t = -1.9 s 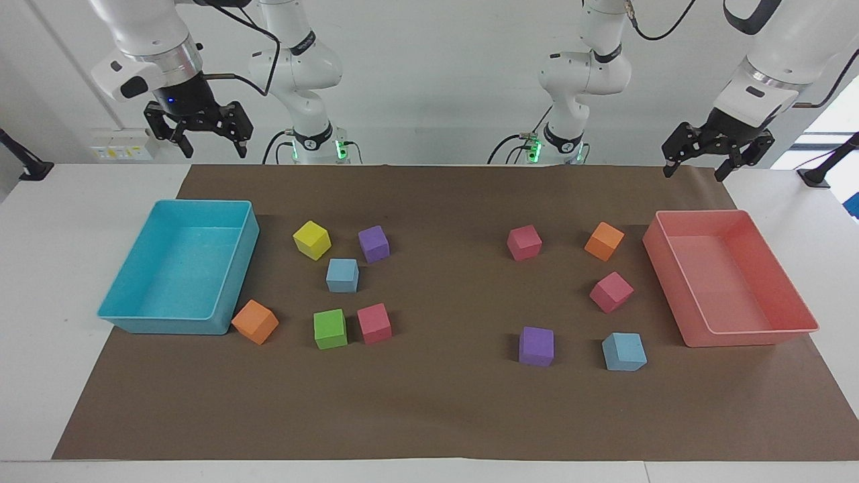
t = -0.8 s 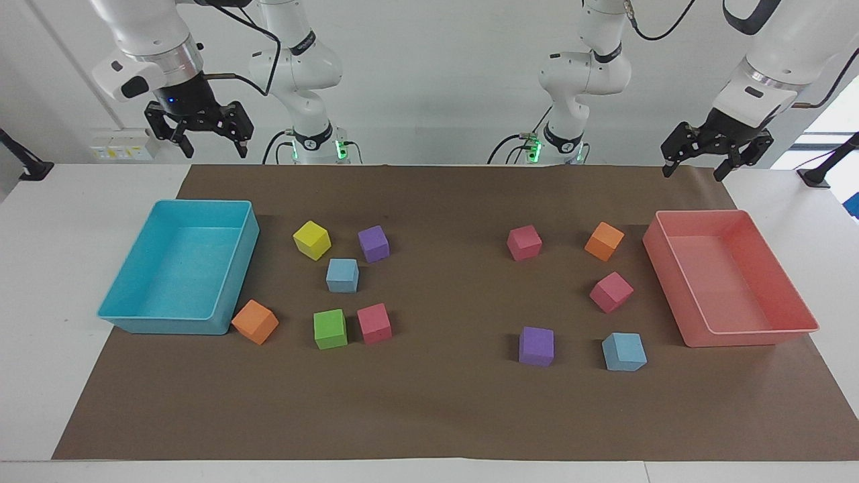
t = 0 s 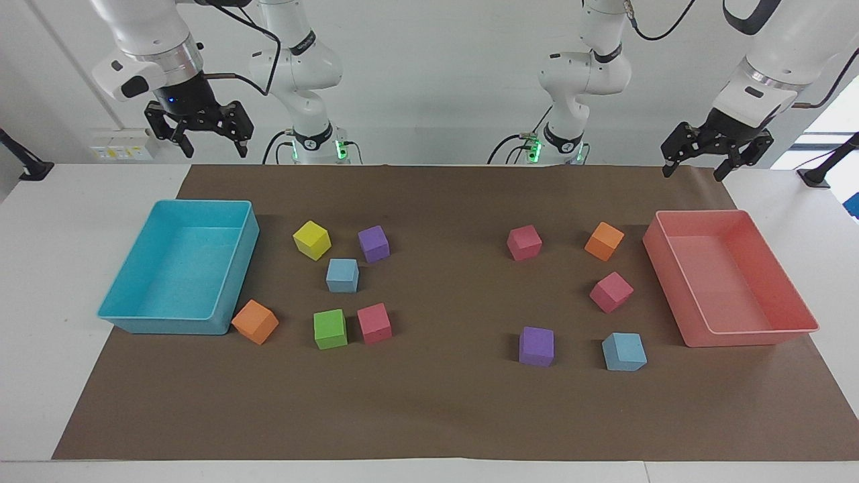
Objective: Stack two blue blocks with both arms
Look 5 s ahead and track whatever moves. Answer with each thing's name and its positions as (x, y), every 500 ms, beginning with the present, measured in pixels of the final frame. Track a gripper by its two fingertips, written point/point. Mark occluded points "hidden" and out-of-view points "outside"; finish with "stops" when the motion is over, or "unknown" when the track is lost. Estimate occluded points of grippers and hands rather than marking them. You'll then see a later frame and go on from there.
robot's right gripper: (192, 154)/(242, 154) (193, 154)/(242, 154) (193, 153)/(243, 153) (193, 153)/(243, 153) (197, 155)/(246, 155) (242, 187)/(287, 185) (297, 229)/(339, 227) (311, 262)/(349, 260) (325, 272)/(361, 269) (326, 275)/(361, 272) (331, 277)/(354, 274)

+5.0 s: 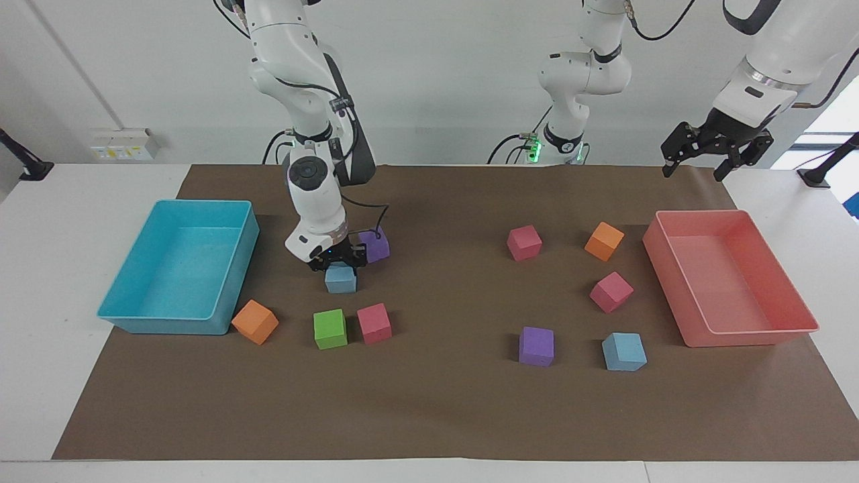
light blue block: (341, 276) (342, 279) (350, 267) (404, 271) (444, 275) (457, 275) stops
robot's left gripper: (669, 174)/(717, 177) (669, 174)/(717, 177) (669, 174)/(717, 177) (669, 174)/(717, 177) (669, 174)/(717, 177) (667, 172)/(715, 175) (666, 175)/(714, 179) (666, 200)/(715, 204) (662, 246)/(711, 249) (637, 297)/(685, 300) (624, 338)/(670, 340)
robot's right gripper: (331, 277)/(354, 274) (332, 278)/(355, 276) (339, 266)/(364, 264) (394, 264)/(419, 263) (434, 273)/(458, 275) (444, 275)/(467, 274) (443, 275)/(466, 274) (443, 275)/(466, 274) (441, 274)/(469, 273) (433, 269)/(471, 267) (395, 259)/(436, 257)

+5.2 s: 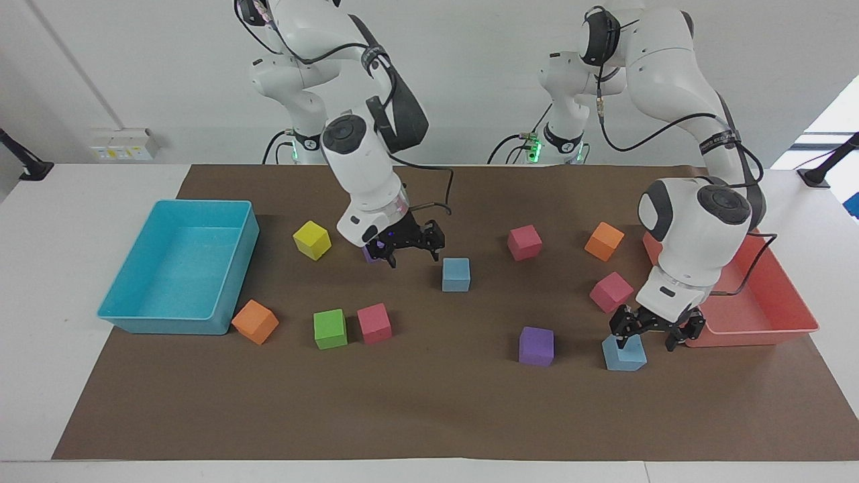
light blue block: (624, 352) (624, 352) (624, 352) (625, 351) (615, 338) (568, 313) (507, 292) (476, 274) (464, 266) stops
robot's left gripper: (623, 346)/(668, 348) (609, 358)/(651, 359) (606, 356)/(646, 356) (611, 359)/(636, 358) (611, 343)/(637, 343) (547, 319)/(573, 319) (489, 298)/(515, 298) (461, 277)/(484, 276) (451, 270)/(474, 270) stops
robot's right gripper: (395, 266)/(434, 260) (397, 277)/(426, 265) (417, 277)/(423, 274) (425, 276)/(425, 276) stops

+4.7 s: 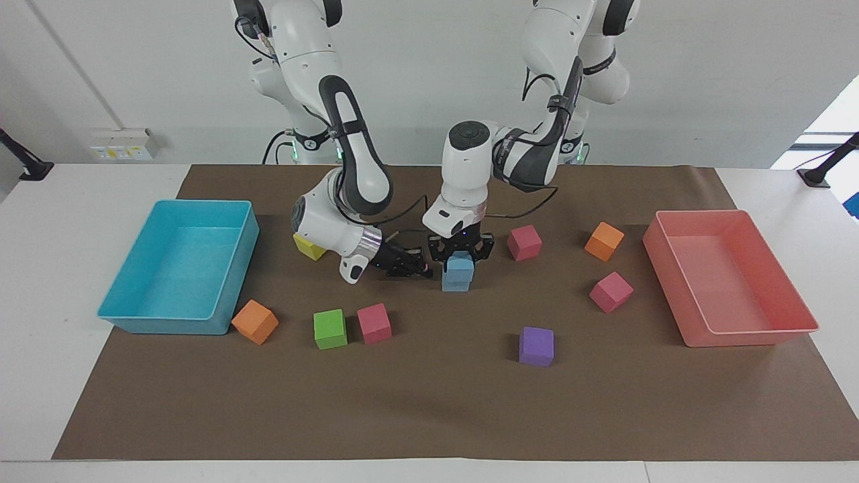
robot's left gripper: (446, 271)/(470, 270) (447, 271)/(469, 270) (447, 271)/(470, 270) (445, 270)/(472, 269) (442, 269)/(475, 268) (440, 266)/(478, 265) (474, 253)/(515, 252) (569, 228)/(614, 230) (645, 193)/(694, 199) (678, 175)/(728, 182) (681, 173)/(731, 180)
robot's right gripper: (431, 276)/(431, 275) (431, 276)/(431, 275) (431, 276)/(431, 275) (431, 276)/(431, 275) (431, 276)/(431, 275) (431, 276)/(431, 275) (431, 276)/(431, 276) (430, 277)/(431, 277) (397, 285)/(418, 273) (355, 285)/(389, 271) (309, 272)/(350, 265)

